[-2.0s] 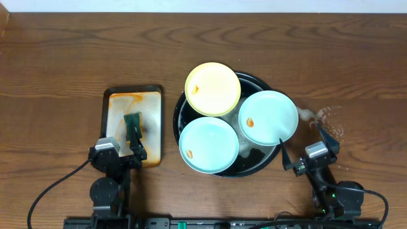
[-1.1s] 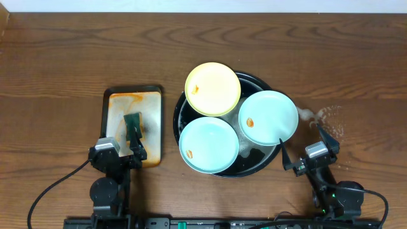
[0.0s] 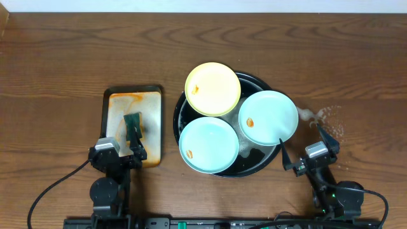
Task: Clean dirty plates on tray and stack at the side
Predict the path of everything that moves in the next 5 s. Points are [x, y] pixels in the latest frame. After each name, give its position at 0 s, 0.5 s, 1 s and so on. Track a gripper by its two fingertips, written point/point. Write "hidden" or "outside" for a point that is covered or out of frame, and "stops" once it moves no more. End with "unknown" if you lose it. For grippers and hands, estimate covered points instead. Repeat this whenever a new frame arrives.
rectangular soapy tray: [132, 127] [132, 127] [132, 127] [132, 127] [131, 128] [131, 128] [132, 128] [132, 129] [133, 130] [133, 132] [133, 135]
robot's left gripper: [106, 134]/[133, 129] [106, 134]/[133, 129] [113, 132]/[141, 130] [112, 127]/[141, 125] [107, 114]/[137, 107] [109, 126]/[142, 116] [126, 129]/[142, 124] [132, 129]/[134, 129] [133, 125]/[134, 124] [136, 121]/[137, 120] [138, 126]/[140, 125]
robot's right gripper: [281, 139]/[315, 126] [282, 139]/[316, 125] [277, 142]/[309, 125] [277, 140]/[312, 118] [278, 93]/[308, 76] [273, 88]/[299, 79] [278, 97]/[298, 92] stops

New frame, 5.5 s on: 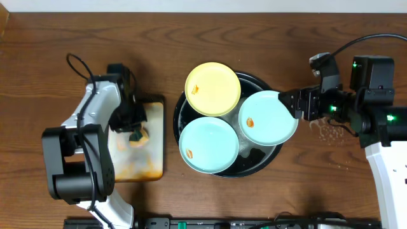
green and yellow sponge: [138, 134] [146, 121] [214, 94] [250, 115] [254, 119] [258, 123] [251, 121] [244, 119] [222, 109] [199, 100] [169, 104]
robot's left gripper: [136, 130]/[137, 130] [145, 117]/[146, 116] [215, 89]/[217, 88] [251, 110]/[253, 110] [254, 107]/[255, 107] [259, 120]/[261, 120] [249, 118]/[250, 118] [235, 111]/[236, 112] [228, 102]/[230, 103] [201, 87]/[203, 87] [172, 96]/[174, 95]
robot's right gripper: [280, 96]/[300, 92] [280, 96]/[300, 98] [297, 103]/[303, 105] [294, 112]/[299, 113] [290, 116]/[294, 116] [291, 116]/[292, 116] [292, 116]/[292, 116] [289, 117]/[289, 117] [291, 116]/[291, 116] [303, 102]/[303, 102] [291, 101]/[291, 101]

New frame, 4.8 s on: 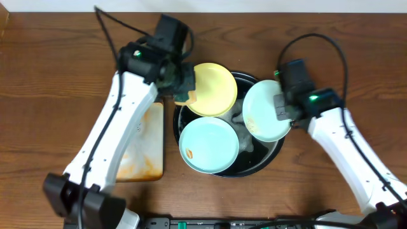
green and yellow sponge: [186, 94] [144, 118] [136, 135] stops
pale green plate: [267, 111] [263, 112] [259, 102] [261, 102] [262, 102] [261, 101] [256, 99] [258, 103] [259, 102] [261, 100] [285, 105]
robot's left gripper: [182, 85]/[184, 85] [139, 111]/[141, 111] [131, 130]/[133, 129] stops
robot's right gripper: [294, 102]/[294, 102] [290, 96]/[290, 96] [280, 94]/[280, 94] [281, 92]/[281, 92] [281, 92]/[281, 92] [281, 92]/[281, 92] [274, 89]/[274, 89] [271, 90]/[271, 90] [272, 87]/[272, 87] [270, 86]/[270, 86] [311, 88]/[311, 88]

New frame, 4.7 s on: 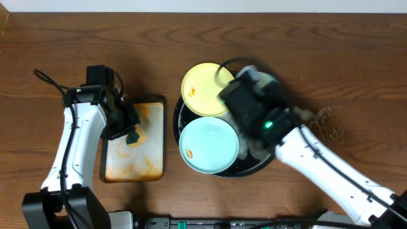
green and yellow sponge: [135, 135] [135, 135] [135, 135] [135, 135] [135, 135] [135, 135] [135, 137] [135, 139] [135, 144] [137, 148] [137, 148]
pale green plate: [261, 99] [301, 109] [305, 109] [306, 105] [314, 100] [329, 105] [333, 106] stops
robot's left gripper: [131, 129]/[132, 128] [131, 129]/[132, 128] [131, 129]/[132, 128] [131, 129]/[132, 128] [131, 130]/[132, 129] [131, 130]/[132, 129] [128, 125]/[132, 123] [131, 135]/[132, 135] [132, 139]/[133, 138] [134, 143]/[135, 143] [134, 143]/[136, 142]
robot's right gripper: [279, 86]/[279, 86] [333, 93]/[333, 93] [339, 97]/[353, 102] [329, 108]/[338, 112] [341, 116]/[341, 116] [355, 114]/[371, 125] [329, 79]/[346, 86] [269, 96]/[287, 94] [247, 124]/[262, 119] [235, 94]/[247, 89] [233, 90]/[238, 88]

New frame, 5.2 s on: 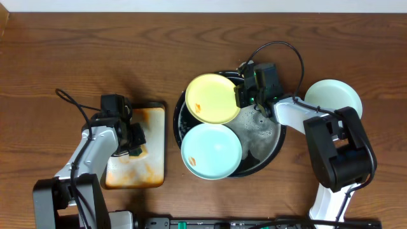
green and yellow sponge: [137, 148] [138, 145] [138, 142] [139, 140] [139, 139] [139, 138] [137, 128] [141, 136] [142, 131] [147, 120] [148, 125]
rectangular soapy tray: [134, 146] [134, 146] [134, 146] [134, 146] [134, 146] [134, 147] [135, 154] [135, 156] [135, 150] [138, 140] [139, 138]
yellow plate: [213, 99] [220, 99] [228, 99] [235, 99] [236, 102] stops
light blue plate: [211, 151] [218, 154] [225, 156] [231, 159] stops
robot's left gripper: [134, 143]/[136, 142] [134, 142]/[136, 141] [134, 141]/[136, 141] [136, 134]/[138, 134] [137, 139]/[138, 138] [138, 131]/[139, 130] [133, 125]/[134, 124] [137, 132]/[138, 131] [140, 124]/[141, 124] [148, 112]/[149, 111] [145, 121]/[147, 121]
robot's right gripper: [236, 89]/[236, 89] [257, 89]/[257, 89] [263, 95]/[263, 95] [263, 92]/[263, 92] [256, 100]/[268, 99] stops

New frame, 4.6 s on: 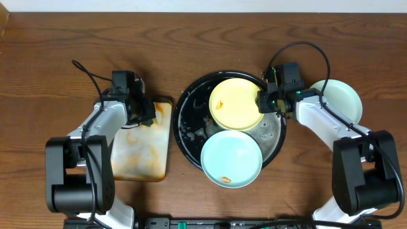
green and yellow sponge: [148, 118] [148, 126] [148, 131] [146, 136] [150, 126] [174, 119] [202, 114] [230, 109] [226, 107] [219, 108] [206, 105]
robot's left gripper: [148, 113]/[149, 113] [145, 122]/[147, 122] [146, 127]/[147, 127] [144, 130]/[146, 130] [147, 118]/[149, 117] [184, 87]/[186, 86] [215, 87]/[216, 87] [231, 104]/[233, 104] [226, 103]/[228, 103] [210, 102]/[212, 103] [198, 91]/[200, 91]
robot's right gripper: [257, 101]/[267, 100] [257, 101]/[267, 100] [257, 101]/[268, 100] [257, 101]/[267, 100] [256, 101]/[268, 99] [260, 96]/[269, 95] [261, 105]/[266, 105] [263, 104]/[263, 104] stops

